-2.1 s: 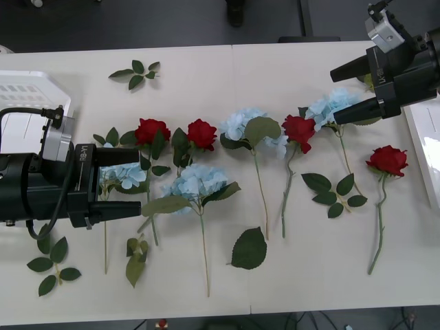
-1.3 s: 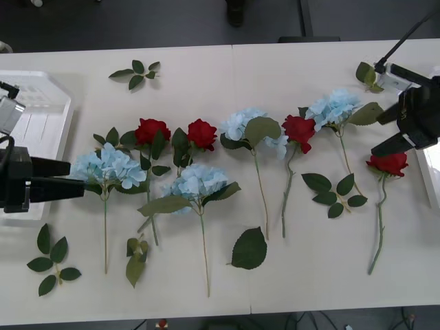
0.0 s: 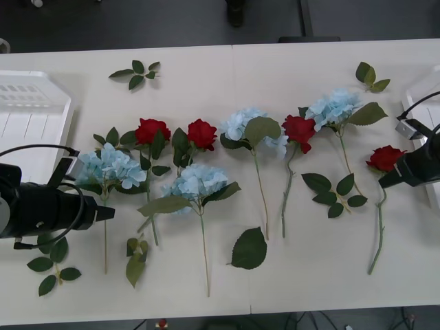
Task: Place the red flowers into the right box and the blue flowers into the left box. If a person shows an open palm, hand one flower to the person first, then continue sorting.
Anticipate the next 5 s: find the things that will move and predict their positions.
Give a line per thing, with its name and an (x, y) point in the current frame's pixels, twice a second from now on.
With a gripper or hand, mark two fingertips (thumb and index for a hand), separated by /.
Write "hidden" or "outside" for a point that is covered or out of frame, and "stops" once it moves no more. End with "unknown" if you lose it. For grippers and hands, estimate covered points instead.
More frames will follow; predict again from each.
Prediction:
blue hydrangea: (108, 195) (108, 195) (108, 195) (71, 162) (33, 129) (3, 107) (2, 127) (1, 148) stops
red rose: (384, 196) (384, 196) (384, 196) (383, 196) (382, 196) (381, 193) (380, 179) (379, 165) hidden hidden (437, 137)
left gripper: (107, 211)/(114, 213) (107, 213)/(118, 210) (107, 214)/(121, 208) outside outside outside outside outside outside (115, 180)/(124, 179) (138, 189)/(148, 190)
right gripper: (384, 180)/(379, 184) (380, 185)/(370, 188) (377, 189)/(360, 192) (378, 188)/(358, 190) (379, 188)/(357, 188) (379, 184)/(357, 184) (378, 170)/(366, 170) (377, 155)/(374, 156) outside outside outside

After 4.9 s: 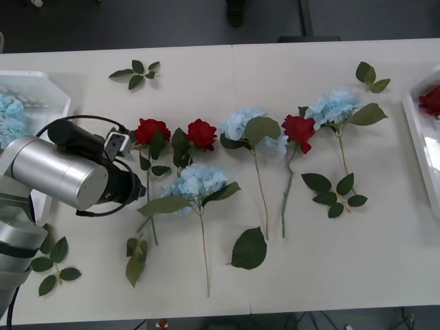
red rose with leaves: (151, 167) (151, 167) (151, 167) (151, 167) (153, 144) (159, 89) (206, 71) (253, 52) (270, 47) (270, 41) (267, 38)
blue hydrangea: (341, 129) (341, 129) (341, 129) (341, 129) (341, 130) (340, 131) (351, 120) (362, 110) (364, 124) (360, 136) (359, 138)
olive green leaf sprig: (136, 260) (136, 260) (136, 260) (127, 259) (113, 258) (113, 258) (113, 258) (113, 258) hidden hidden hidden
left gripper: (136, 190)/(145, 191) (147, 184)/(158, 185) (146, 178)/(164, 180) (144, 175)/(155, 177) (149, 156)/(153, 156) (157, 109)/(161, 109) (211, 96)/(214, 98) (264, 84)/(268, 86) (283, 83)/(286, 86) (285, 81)/(288, 84) (283, 79)/(287, 82)
right gripper: outside (429, 126)/(415, 126) (374, 135)/(363, 138) (355, 141)/(339, 144) (343, 145)/(327, 148) (340, 145)/(336, 146) (353, 135)/(349, 136) (367, 125)/(362, 126) (369, 137)/(365, 138) (366, 145)/(357, 147) (359, 143)/(346, 147)

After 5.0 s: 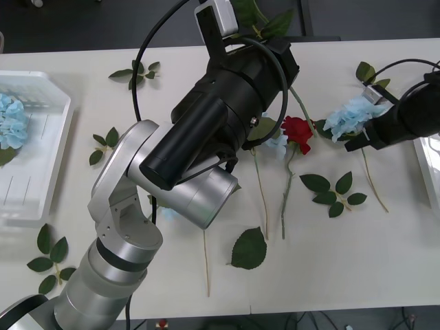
blue hydrangea: (359, 138) (359, 138) (359, 138) (359, 138) (359, 138) (359, 138) (359, 138) (359, 138) (358, 139) (357, 126) (360, 67)
right gripper: (359, 143)/(346, 147) (364, 128)/(362, 133) (349, 116)/(354, 127) (360, 129)/(360, 137) (370, 143)/(365, 147) (371, 147)/(361, 150) (368, 152)/(358, 155) (367, 153)/(353, 157) (365, 152)/(356, 155) (364, 139)/(360, 141) (360, 83)/(355, 84)
human hand: outside outside (216, 52)/(230, 72) (208, 56)/(222, 74) (200, 60)/(214, 76) (196, 61)/(211, 77) (195, 61)/(210, 78) (195, 61)/(210, 77) (199, 61)/(213, 76) (203, 58)/(216, 73) (212, 45)/(223, 63)

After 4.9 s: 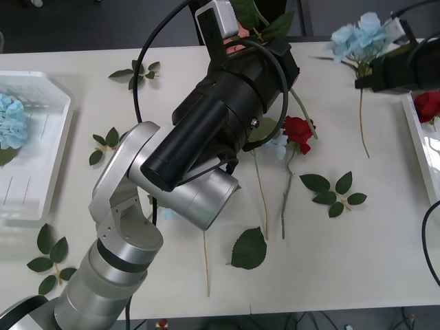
left gripper: (283, 80)/(287, 82) (283, 80)/(287, 82) (283, 80)/(287, 82) (283, 80)/(287, 82) (283, 80)/(287, 82) (283, 80)/(287, 82) (283, 80)/(287, 82) (283, 80)/(287, 82) (283, 80)/(287, 82) (283, 80)/(287, 82) (279, 75)/(291, 65)
right gripper: (360, 83)/(355, 84) outside outside outside outside outside (369, 85)/(377, 96) (344, 104)/(358, 119) (315, 109)/(322, 122) (305, 113)/(309, 120) (300, 115)/(301, 119)

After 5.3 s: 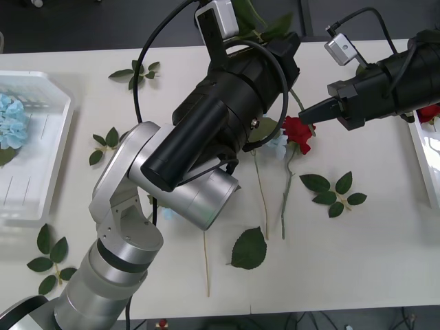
red rose with leaves: (267, 39) (282, 47) (353, 56) (437, 58) hidden hidden hidden hidden hidden hidden hidden
red rose with leaves: hidden hidden (184, 163) (184, 163) (184, 163) (184, 163) (184, 163) (183, 163) (182, 162) (181, 155) (189, 110)
left gripper: (274, 67)/(297, 38) (264, 75)/(302, 39) (244, 87)/(276, 59) (200, 115)/(221, 102) (167, 146)/(180, 144) (160, 164)/(170, 166) (167, 175)/(178, 179) (170, 182)/(178, 185) (170, 182)/(174, 184) (169, 175)/(173, 177) (177, 136)/(181, 138)
right gripper: (300, 115)/(301, 119) (320, 115)/(322, 119) (341, 115)/(342, 119) outside outside outside outside outside (360, 152)/(351, 155) (304, 156)/(293, 159) (289, 155)/(275, 156)

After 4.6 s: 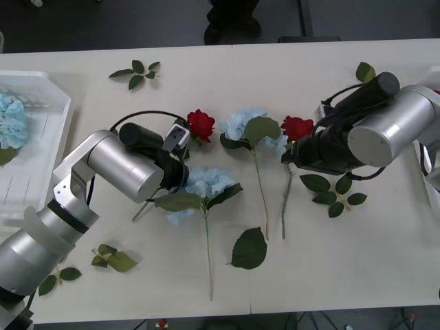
red rose with leaves: (181, 153) (191, 99) (199, 54) (197, 44) stops
red rose: (294, 163) (294, 163) (294, 163) (294, 163) (293, 163) (293, 153) (313, 115) (326, 46) hidden hidden hidden
left gripper: (169, 173)/(173, 175) (179, 127)/(183, 128) (187, 88)/(192, 88) (186, 78)/(190, 78) stops
right gripper: (293, 157)/(282, 159) (288, 154)/(273, 155) (284, 153)/(267, 152) (287, 153)/(267, 153) (288, 154)/(269, 154) (290, 147)/(286, 147) (311, 108)/(307, 108) outside outside outside outside
human hand: outside outside outside (193, 48)/(215, 75) (192, 48)/(214, 74) (192, 45)/(212, 70) (190, 42)/(208, 67) (191, 39)/(208, 61) outside outside outside

